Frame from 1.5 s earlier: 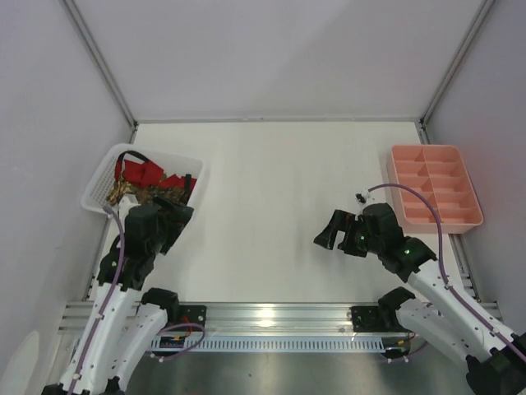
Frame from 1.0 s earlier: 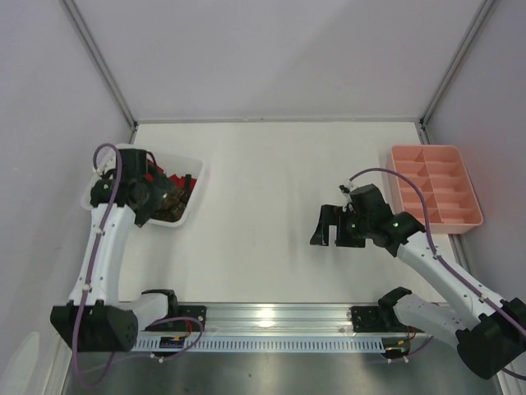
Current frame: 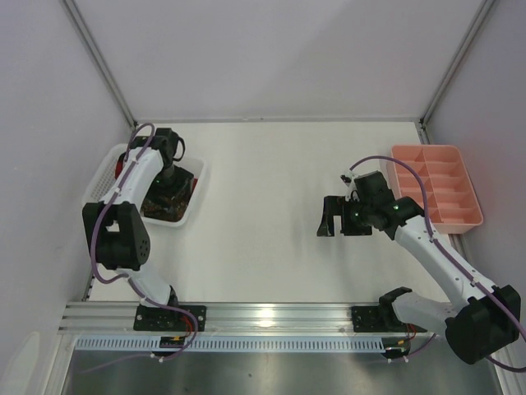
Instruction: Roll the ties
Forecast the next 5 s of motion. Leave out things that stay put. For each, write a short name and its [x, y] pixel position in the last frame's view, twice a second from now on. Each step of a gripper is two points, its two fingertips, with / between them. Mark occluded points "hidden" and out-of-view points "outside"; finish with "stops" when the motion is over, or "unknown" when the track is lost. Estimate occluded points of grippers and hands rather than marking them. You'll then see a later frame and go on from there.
dark brown patterned tie: [164, 202] [163, 197] [162, 192] [164, 187] [146, 171] [133, 162] [178, 197] [225, 228] [264, 227] stops
robot's left gripper: [173, 213]/[188, 193] [179, 209]/[182, 205] [167, 164]/[167, 164] [160, 144]/[160, 144] [128, 112]/[128, 112] [35, 86]/[35, 86] [87, 96]/[87, 96] [247, 124]/[247, 124] [324, 136]/[324, 136] [313, 169]/[331, 152] [262, 227]/[262, 227]
robot's right gripper: [319, 233]/[344, 233] [319, 233]/[344, 233] [311, 228]/[333, 226] [248, 212]/[262, 186] [174, 226]/[195, 189] [173, 210]/[201, 176] [178, 242]/[208, 202] [312, 188]/[345, 172] [343, 163]/[376, 165] [347, 160]/[371, 168] [307, 161]/[310, 162]

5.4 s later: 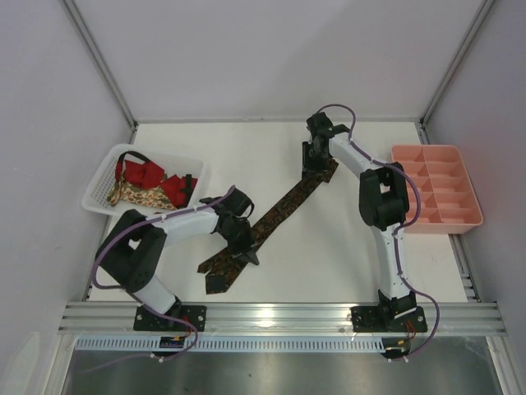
dark brown patterned tie: [261, 230] [263, 230] [260, 250] [260, 252] [260, 253] [260, 253] [265, 252] [273, 251] stops
robot's left gripper: [258, 262]/[258, 262] [240, 265]/[240, 265] [218, 269]/[218, 269] [226, 256]/[231, 253] [238, 254]/[243, 251] [239, 254]/[244, 251] [239, 255]/[244, 252] [240, 255]/[245, 252] [238, 257]/[243, 254] [207, 258]/[214, 254] [199, 251]/[206, 247]
robot's right gripper: [304, 177]/[309, 178] [312, 189]/[319, 190] [313, 241]/[325, 242] [339, 248]/[355, 254] [339, 262]/[349, 268] [332, 257]/[342, 263] [341, 253]/[341, 253] [376, 243]/[379, 246] [374, 226]/[382, 231] [345, 237]/[352, 239] [331, 240]/[339, 242]

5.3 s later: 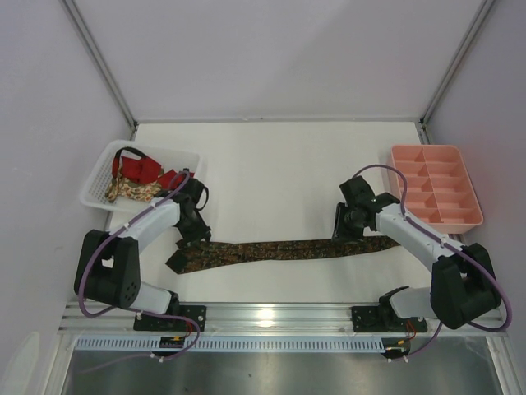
robot's left gripper: [201, 247]/[207, 243] [202, 243]/[208, 239] [208, 243]/[212, 242] [214, 245]/[218, 244] [214, 245]/[214, 245] [208, 251]/[208, 251] [202, 258]/[210, 256] [212, 246]/[215, 245] [221, 256]/[221, 256] stops
robot's right gripper: [333, 239]/[341, 241] [337, 238]/[344, 240] [339, 237]/[346, 239] [338, 237]/[346, 239] [339, 238]/[346, 240] [338, 238]/[345, 241] [338, 239]/[345, 241] [346, 241]/[351, 242] [348, 246]/[354, 248] [352, 246]/[352, 246] [352, 235]/[352, 235]

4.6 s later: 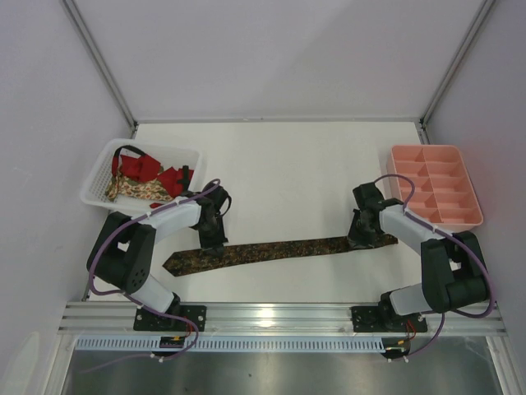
dark brown patterned tie: [271, 251] [271, 250] [270, 249] [269, 249] [246, 252] [230, 254] stops
robot's left gripper: [221, 256]/[221, 256] [221, 255]/[221, 255] [217, 253]/[219, 252] [235, 237]/[235, 237] [244, 235]/[244, 234] [252, 231]/[253, 231] [314, 228]/[314, 228] [332, 234]/[332, 234] [331, 237]/[331, 237] [328, 241]/[328, 241] [328, 240]/[328, 240]
robot's right gripper: [352, 246]/[352, 246] [352, 235]/[352, 235] [348, 236]/[354, 238] [338, 229]/[347, 232] [316, 238]/[326, 240] [294, 231]/[305, 233] [347, 230]/[348, 230] [348, 232]/[350, 233] [350, 225]/[361, 230] [349, 230]/[357, 236] [351, 231]/[352, 232]

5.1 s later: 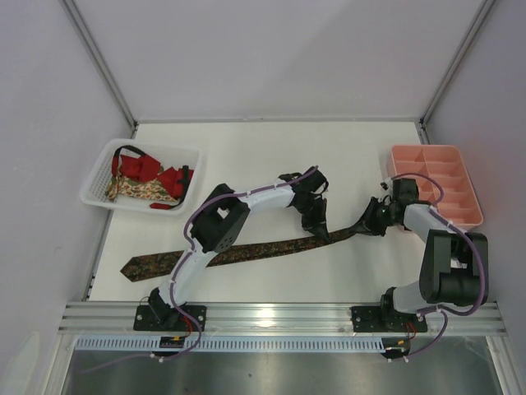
dark brown patterned tie: [230, 254] [228, 254] [226, 255] [224, 255] [224, 255] [224, 254] [224, 253] [219, 254] [216, 254] [208, 256] [204, 257]
robot's left gripper: [328, 240]/[328, 240] [327, 240]/[327, 240] [320, 241]/[320, 241] [304, 241]/[304, 241] [304, 242]/[304, 242] [310, 239]/[310, 239] [313, 242]/[313, 242] [307, 234]/[307, 234] [305, 235]/[305, 235] [297, 236]/[297, 236] [282, 237]/[282, 237]
robot's right gripper: [352, 230]/[352, 230] [336, 226]/[336, 227] [336, 228]/[336, 229] [336, 229]/[336, 229] [335, 221]/[336, 222] [336, 219]/[337, 219] [334, 217]/[335, 218] [319, 223]/[319, 223] [306, 226]/[307, 226] [301, 231]/[302, 231] [296, 233]/[297, 233]

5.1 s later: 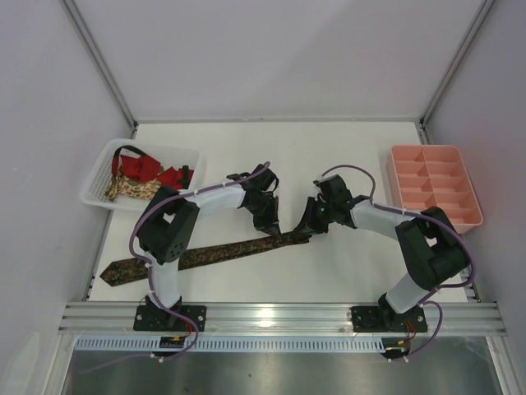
robot's right gripper: [296, 232]/[296, 232] [289, 234]/[290, 234] [284, 232]/[291, 235] [283, 233]/[285, 234] [286, 234]/[286, 234] [285, 228]/[285, 228] [287, 210]/[303, 197] [297, 238]/[299, 213] [297, 243]/[293, 219] [298, 241]/[294, 223] [298, 239]/[296, 226]

